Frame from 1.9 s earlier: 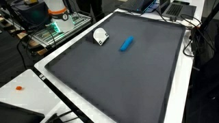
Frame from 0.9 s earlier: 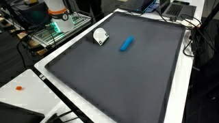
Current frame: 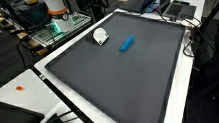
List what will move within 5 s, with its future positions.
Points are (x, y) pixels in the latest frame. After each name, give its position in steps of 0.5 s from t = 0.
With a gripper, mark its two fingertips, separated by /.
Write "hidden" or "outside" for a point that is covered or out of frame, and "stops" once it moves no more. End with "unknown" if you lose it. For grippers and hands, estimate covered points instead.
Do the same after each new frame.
white dough scraper: (101, 36) (101, 36) (101, 36) (101, 36) (101, 36) (102, 36) (102, 36) (103, 26) (111, 23) (121, 21) (128, 19)
gripper: (92, 15)/(105, 14) (92, 25)/(105, 25) (94, 30)/(106, 31) (96, 33)/(107, 33) (99, 35)/(107, 35) (104, 36)/(104, 36) (103, 35)/(104, 35) (103, 27)/(104, 27) (111, 14)/(112, 14) (121, 15)/(122, 15) (127, 20)/(128, 20)

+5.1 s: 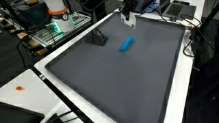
white dough scraper: (128, 19) (129, 20) (129, 22) (130, 27) (132, 32) (133, 33) (133, 34) (133, 35) (131, 35) (129, 35) (130, 32)
gripper: (127, 20)/(128, 20) (127, 20)/(128, 20) (127, 22)/(128, 22) (129, 28)/(129, 28) (131, 33)/(131, 33) (132, 35)/(132, 34) (133, 36)/(133, 36) (132, 37)/(133, 36) (130, 36)/(131, 36) (128, 36)/(128, 35) (129, 33)/(129, 32)

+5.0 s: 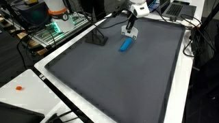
white dough scraper: (130, 32) (132, 28) (134, 25) (131, 29) (129, 32) (129, 35) (129, 36) (129, 36) (129, 36) (129, 35) (129, 33)
gripper: (129, 33)/(129, 32) (130, 29)/(131, 28) (133, 26)/(133, 26) (130, 30)/(130, 30) (128, 34)/(128, 33) (128, 37)/(128, 36) (128, 38)/(128, 37) (128, 39)/(128, 38) (128, 37)/(128, 37) (128, 36)/(128, 36) (128, 34)/(129, 34)

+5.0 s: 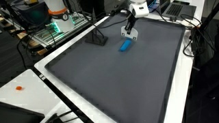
white dough scraper: (129, 33) (132, 31) (130, 33) (128, 35) (127, 37) (126, 38) (126, 39) (126, 39) (126, 39) (127, 38) (128, 37)
gripper: (128, 34)/(129, 34) (130, 32)/(131, 31) (129, 34)/(129, 34) (127, 37)/(127, 36) (126, 38)/(126, 38) (125, 39)/(126, 39) (125, 40)/(125, 40) (125, 41)/(125, 40) (125, 40)/(125, 40) (126, 39)/(126, 39) (126, 38)/(127, 37)

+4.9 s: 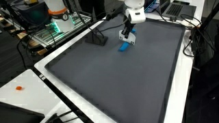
white dough scraper: (127, 37) (129, 35) (129, 35) (127, 37) (126, 40) (125, 41) (124, 43) (125, 42) (126, 41) (125, 34) (119, 26)
gripper: (126, 38)/(126, 38) (128, 36)/(128, 36) (128, 35)/(129, 35) (126, 38)/(126, 38) (124, 41)/(124, 41) (123, 43)/(124, 42) (123, 44)/(123, 43) (124, 42)/(124, 42) (124, 42)/(125, 41) (124, 35)/(124, 34) (117, 26)/(118, 26)

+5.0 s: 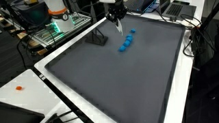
white dough scraper: (119, 26) (111, 28) (105, 30) (102, 33) (102, 34) (102, 36) (102, 36) (102, 36) (101, 36) stops
gripper: (117, 26)/(118, 26) (109, 25)/(110, 25) (105, 29)/(105, 29) (103, 32)/(103, 32) (103, 34)/(104, 34) (103, 35)/(104, 35) (104, 36)/(104, 36) (101, 36)/(107, 35) (95, 30)/(108, 29) (96, 19)/(110, 16) (104, 12)/(115, 6)

